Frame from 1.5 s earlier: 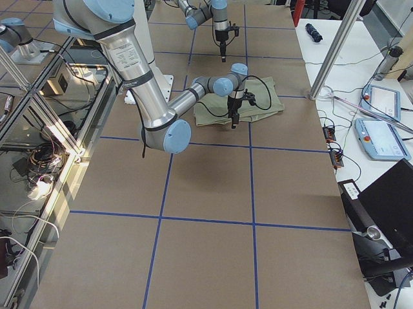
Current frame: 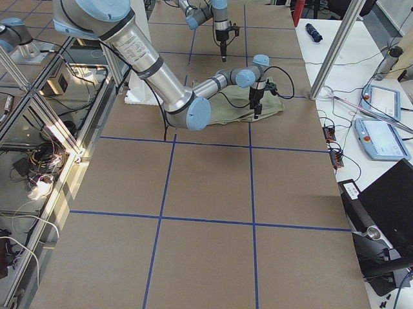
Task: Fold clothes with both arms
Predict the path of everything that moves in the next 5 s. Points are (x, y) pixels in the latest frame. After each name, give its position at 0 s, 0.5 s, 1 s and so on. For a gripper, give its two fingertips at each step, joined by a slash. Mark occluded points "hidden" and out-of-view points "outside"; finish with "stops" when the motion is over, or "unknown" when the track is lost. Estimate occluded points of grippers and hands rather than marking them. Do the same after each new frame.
robot's left gripper: (225, 57)/(224, 62) (225, 57)/(224, 62) (225, 57)/(224, 62) (225, 56)/(225, 61) (207, 66)/(210, 71) (199, 76)/(205, 81) (196, 83)/(202, 89) (193, 86)/(198, 90) (200, 86)/(201, 87) (199, 78)/(200, 78) (192, 73)/(192, 74)
robot's right gripper: (251, 110)/(255, 118) (253, 112)/(257, 121) (260, 119)/(265, 128) (263, 110)/(267, 120) (251, 99)/(255, 111) (245, 98)/(249, 110) (245, 100)/(248, 112) (245, 101)/(248, 113) (244, 102)/(247, 114) (238, 99)/(239, 111) (220, 92)/(215, 103)

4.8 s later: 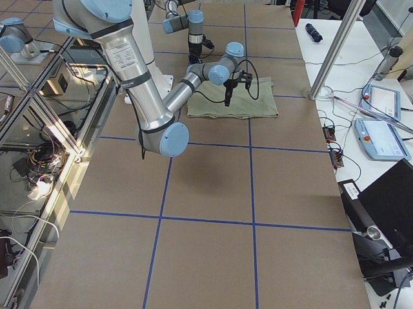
olive green shirt: (231, 97) (230, 96) (229, 96) (228, 96) (228, 96) (228, 96) (227, 96) (226, 96) (224, 95) stops
robot's left gripper: (195, 74)/(195, 74) (190, 74)/(191, 74) (190, 74)/(190, 75) (190, 75)/(190, 75) (190, 75)/(190, 75) (189, 75)/(190, 75) (189, 75)/(189, 76) (188, 75)/(188, 75) (187, 72)/(187, 73) (182, 66)/(182, 67) (198, 65)/(198, 65)
robot's right gripper: (228, 94)/(226, 106) (207, 92)/(200, 102) (194, 99)/(185, 107) (188, 103)/(179, 111) (186, 105)/(179, 111) (187, 106)/(181, 112) (189, 106)/(185, 110) (188, 106)/(187, 107) (185, 97)/(184, 97) (179, 89)/(179, 89) (192, 88)/(191, 89)

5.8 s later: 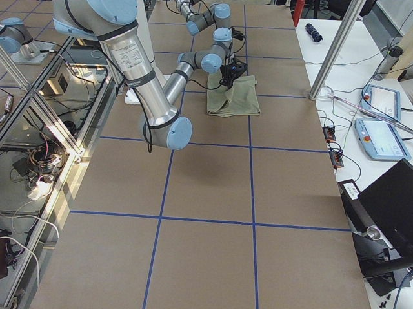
robot's left gripper: (228, 68)/(228, 68) (244, 70)/(244, 70) (249, 66)/(255, 70) (254, 59)/(261, 63) (256, 41)/(259, 47) (258, 17)/(256, 24) outside/(247, 3) outside outside stops
robot's right gripper: (231, 88)/(230, 89) (250, 92)/(249, 93) (259, 92)/(254, 97) (265, 87)/(256, 98) (262, 94)/(256, 105) (248, 123)/(247, 138) (230, 170)/(235, 190) (219, 188)/(224, 211) (214, 186)/(217, 209) (209, 191)/(209, 215) (203, 200)/(200, 225)

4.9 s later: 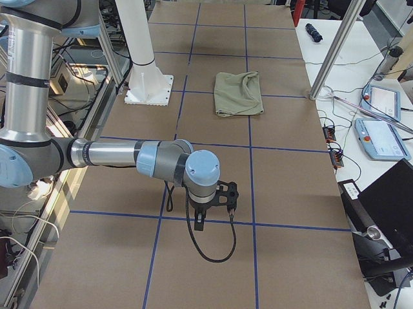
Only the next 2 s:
robot's right gripper: (202, 200)/(200, 224) (209, 207)/(204, 232) (212, 203)/(209, 227) (214, 199)/(211, 222) (214, 197)/(211, 220)

